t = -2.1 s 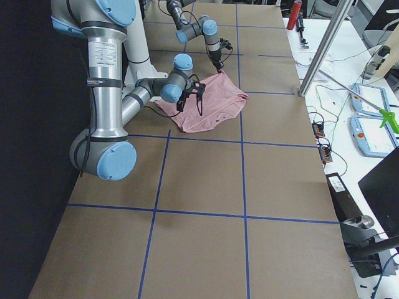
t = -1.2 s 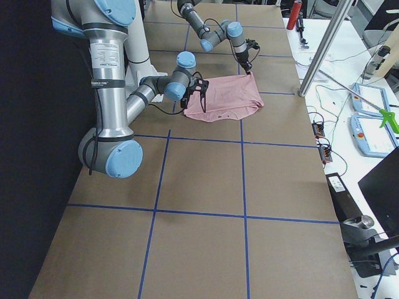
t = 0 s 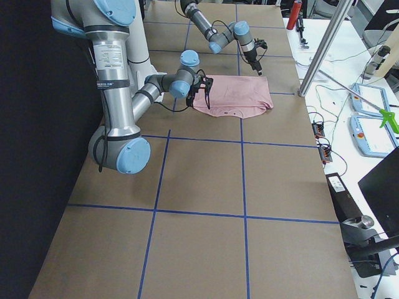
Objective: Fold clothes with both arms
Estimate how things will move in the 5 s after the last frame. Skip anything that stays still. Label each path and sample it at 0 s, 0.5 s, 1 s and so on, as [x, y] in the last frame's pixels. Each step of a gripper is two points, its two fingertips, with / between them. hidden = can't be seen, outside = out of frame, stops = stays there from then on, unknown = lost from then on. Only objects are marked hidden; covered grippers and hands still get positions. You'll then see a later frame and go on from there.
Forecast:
robot's left gripper: [254, 71]/[258, 76] [223, 68]/[230, 73] [197, 74]/[205, 79] [190, 74]/[198, 79] [189, 75]/[197, 80] [190, 76]/[196, 80] [192, 78]/[193, 78] [191, 75]/[192, 75] stops
robot's right gripper: [196, 93]/[192, 106] [198, 93]/[193, 106] [199, 92]/[194, 105] [199, 92]/[194, 105] [199, 92]/[194, 105] [199, 92]/[194, 105] [199, 92]/[194, 105] [202, 93]/[196, 105] [201, 96]/[194, 107] [198, 102]/[190, 112] [196, 103]/[190, 112]

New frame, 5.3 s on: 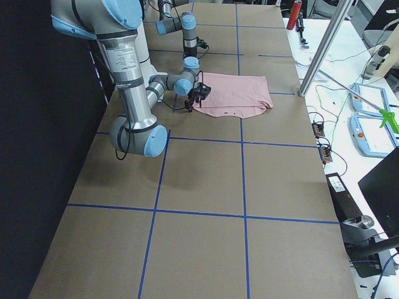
pink shirt: [233, 96] [233, 96] [233, 96] [232, 96] [230, 95] [229, 94] [226, 93] [221, 92] [223, 93] [228, 93] [234, 95]
robot's left gripper: [192, 74]/[192, 74] [192, 74]/[192, 74] [192, 74]/[192, 74] [192, 74]/[192, 74] [192, 74]/[192, 74] [190, 71]/[191, 71] [182, 65]/[182, 65] [182, 62]/[182, 62] [198, 65]/[198, 65] [207, 65]/[207, 65] [234, 63]/[237, 64]
robot's right gripper: [197, 103]/[190, 111] [198, 102]/[192, 111] [198, 104]/[192, 112] [197, 107]/[194, 110] [196, 106]/[195, 107] [196, 98]/[195, 99] [190, 89]/[190, 90] [189, 89]/[188, 90] [200, 92]/[199, 93] [212, 92]/[212, 93] [241, 94]/[240, 95]

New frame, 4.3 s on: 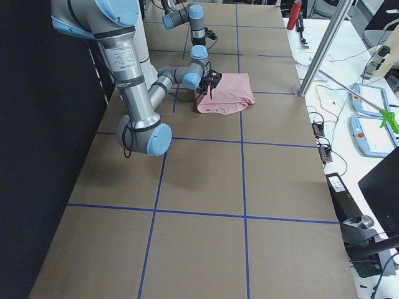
pink shirt: [225, 93] [231, 94] [236, 95] stops
robot's left gripper: [201, 66]/[201, 66] [222, 64]/[223, 64] [244, 59]/[250, 61] [244, 56]/[252, 59] [250, 42]/[257, 45] [255, 8]/[257, 14] outside outside outside outside outside
robot's right gripper: [206, 93]/[205, 94] [228, 92]/[227, 93] [255, 94]/[252, 98] [265, 92]/[258, 103] [277, 99]/[271, 111] [271, 134]/[271, 149] [235, 181]/[238, 202] [209, 204]/[210, 228] [206, 206]/[206, 230] [208, 205]/[208, 230] [221, 192]/[221, 215]

